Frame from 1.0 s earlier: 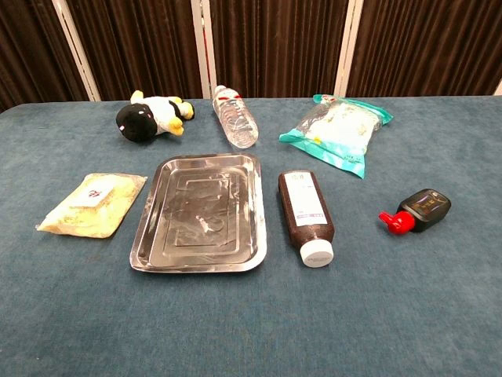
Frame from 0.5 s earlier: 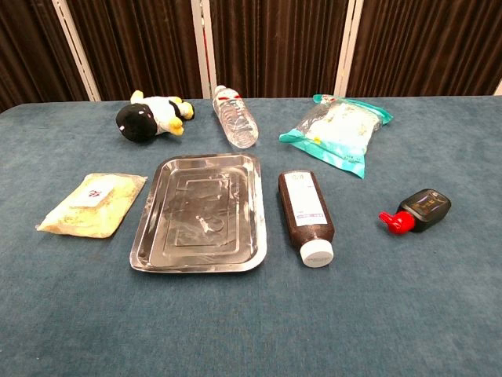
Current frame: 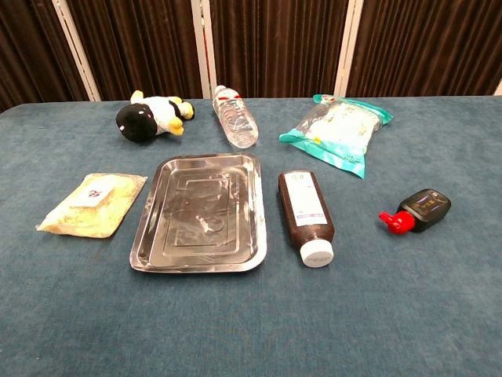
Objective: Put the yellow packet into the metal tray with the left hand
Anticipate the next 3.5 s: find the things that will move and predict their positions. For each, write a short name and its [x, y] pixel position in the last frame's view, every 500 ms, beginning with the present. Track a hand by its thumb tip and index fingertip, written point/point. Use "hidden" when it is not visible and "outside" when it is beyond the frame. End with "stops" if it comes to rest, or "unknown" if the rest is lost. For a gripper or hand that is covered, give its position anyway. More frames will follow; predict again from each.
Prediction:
yellow packet: [93, 205] [93, 205] [93, 205] [91, 205] [65, 140] [136, 159] [175, 196] [183, 214]
left robot hand: outside [12, 212]/[55, 149] [70, 229]/[106, 173] [75, 223]/[100, 185] [49, 157]/[67, 108] [114, 174]/[136, 129] [114, 177]/[147, 103] outside

